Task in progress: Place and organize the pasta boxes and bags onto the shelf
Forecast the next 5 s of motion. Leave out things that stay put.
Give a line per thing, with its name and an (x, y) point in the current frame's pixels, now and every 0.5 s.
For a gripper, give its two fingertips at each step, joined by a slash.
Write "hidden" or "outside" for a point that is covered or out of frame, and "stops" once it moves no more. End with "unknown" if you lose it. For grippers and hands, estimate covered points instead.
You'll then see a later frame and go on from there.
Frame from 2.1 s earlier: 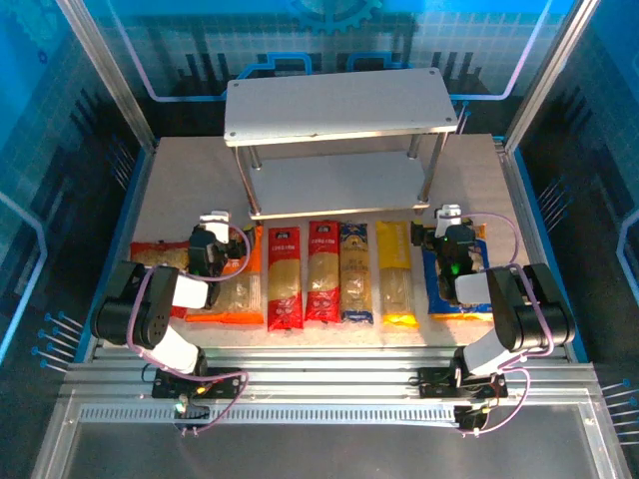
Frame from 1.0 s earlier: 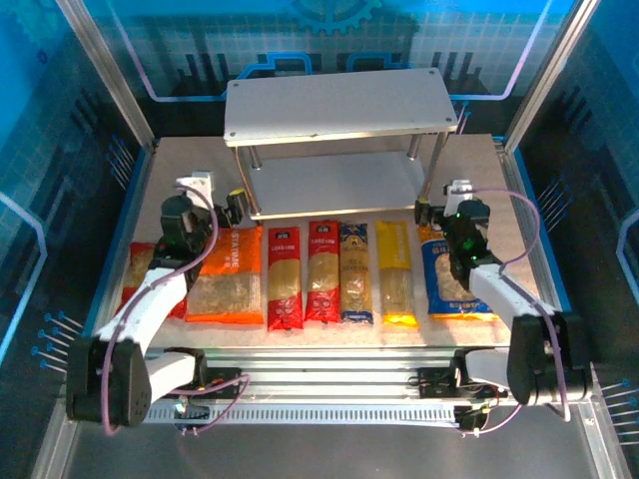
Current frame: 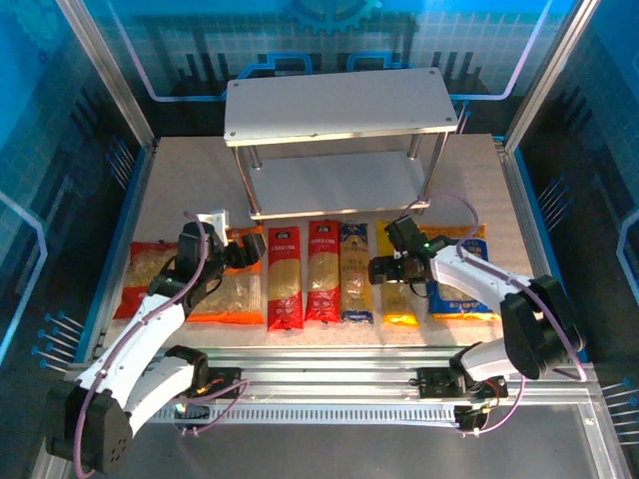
yellow spaghetti bag: (395, 273) (395, 273) (400, 272) (404, 270) (405, 254) (399, 207) (397, 179) (397, 173) stops
robot's right gripper: (377, 275)/(411, 274) (380, 289)/(414, 288) (385, 290)/(409, 289) (393, 292)/(405, 291) (405, 273)/(415, 271) (391, 214)/(400, 213) (393, 197)/(402, 195) (394, 189)/(402, 187) (390, 183)/(404, 181) (385, 185)/(410, 181) (380, 194)/(409, 190)

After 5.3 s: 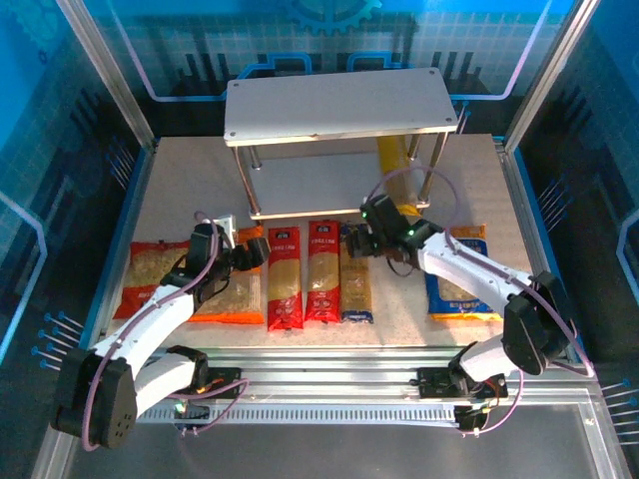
dark blue spaghetti bag: (355, 272) (355, 272) (355, 272) (357, 271) (360, 272) (363, 260) (363, 227) (363, 193) (365, 182) (366, 176) (367, 171)
robot's right gripper: (355, 243)/(383, 237) (345, 278)/(375, 274) (341, 284)/(370, 280) (347, 284)/(371, 281) (355, 281)/(363, 280) (368, 284)/(376, 282) (367, 239)/(375, 238) (362, 203)/(370, 202) (364, 193)/(372, 192) (367, 186)/(375, 184) (364, 184)/(378, 181)

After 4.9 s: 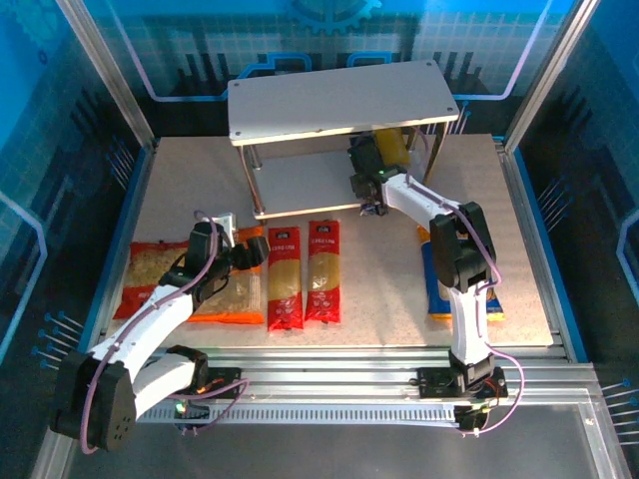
red spaghetti bag: (323, 271) (323, 271) (323, 271) (323, 271) (324, 271) (326, 270) (328, 269) (329, 268) (330, 268) (334, 269) (339, 242)
robot's right gripper: (364, 185)/(377, 182) (361, 183)/(387, 177) (360, 184)/(386, 178) (330, 243)/(357, 235) (317, 290)/(349, 282) (307, 292)/(339, 284) (317, 295)/(350, 285) (319, 291)/(352, 279) (326, 289)/(345, 281) (337, 288)/(347, 284) (345, 275)/(354, 271)

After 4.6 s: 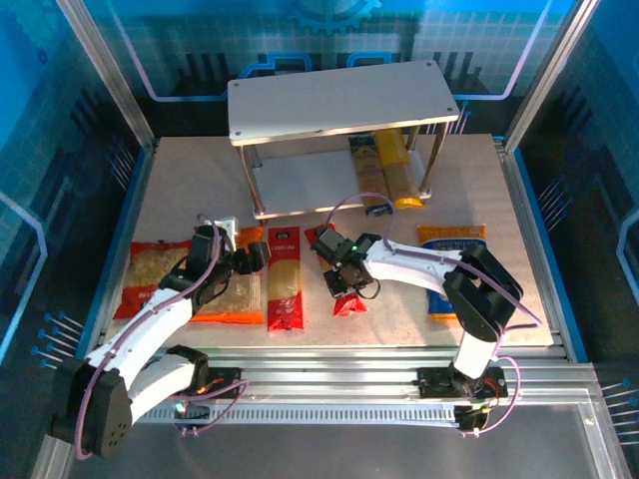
red spaghetti bag: (334, 269) (339, 238) (343, 208) (342, 185) (339, 178) stops
robot's left gripper: (239, 251)/(264, 248) (239, 250)/(264, 247) (240, 245)/(265, 242) (240, 244)/(265, 242) (240, 245)/(266, 243) (241, 246)/(266, 243) (240, 246)/(266, 244) (256, 251)/(282, 253) (271, 279)/(303, 278) (267, 282)/(300, 278) (270, 284)/(304, 283)
robot's right gripper: (338, 288)/(348, 284) (345, 272)/(354, 268) (342, 221)/(351, 218) (344, 203)/(353, 201) (339, 196)/(348, 193) (336, 189)/(346, 186) (327, 188)/(352, 183) (328, 188)/(361, 182) (356, 212)/(392, 207) (368, 213)/(404, 209) (377, 213)/(412, 211)

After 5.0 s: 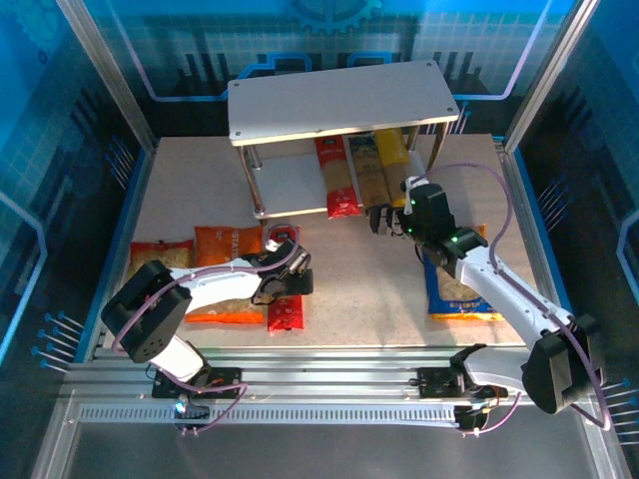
red spaghetti bag: (285, 278) (288, 278) (291, 278) (293, 278) (293, 278) (297, 274) (295, 275) (290, 237) (294, 196) (298, 184) (298, 181)
robot's left gripper: (270, 284)/(304, 283) (281, 283)/(297, 282) (282, 273)/(298, 273) (277, 272)/(311, 272) (277, 281)/(311, 279) (289, 277)/(302, 277) (289, 276)/(299, 276) (285, 239)/(293, 239) (291, 196)/(297, 195) (292, 186)/(299, 186) (288, 182)/(294, 181)
robot's right gripper: (378, 213)/(413, 211) (382, 210)/(418, 209) (384, 208)/(419, 208) (385, 207)/(420, 207) (387, 207)/(422, 207) (392, 210)/(427, 211) (393, 208)/(428, 210) (393, 208)/(428, 210) (389, 211)/(424, 213) stops

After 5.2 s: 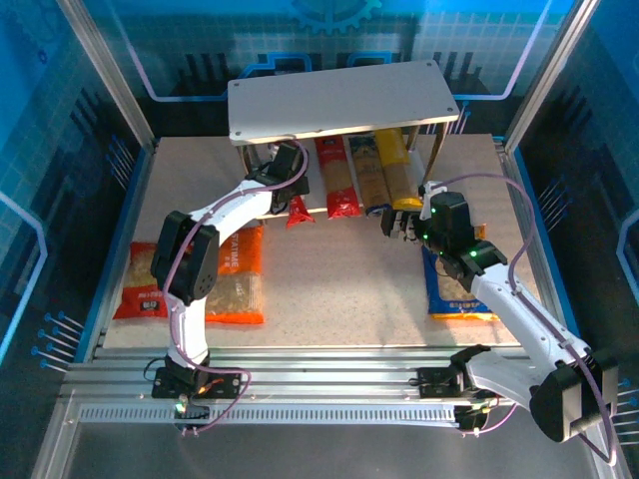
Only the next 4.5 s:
blue and orange pasta bag: (459, 272) (459, 272) (459, 272) (459, 272) (459, 272) (456, 272) (454, 272) (432, 275) (420, 276) (420, 276)
robot's left gripper: (288, 181)/(295, 180) (292, 182)/(300, 180) (283, 182)/(315, 179) (299, 185)/(333, 188) (303, 217)/(337, 225) (273, 222)/(309, 229) (252, 219)/(288, 224) (246, 223)/(283, 228) (243, 229)/(280, 233) (251, 232)/(284, 233)
robot's right gripper: (389, 214)/(423, 215) (389, 215)/(424, 216) (389, 215)/(424, 216) (397, 218)/(433, 220) (434, 223)/(469, 233) (468, 236)/(500, 254) (453, 242)/(480, 262) (424, 247)/(451, 265) (421, 244)/(455, 255) (409, 271)/(446, 276)

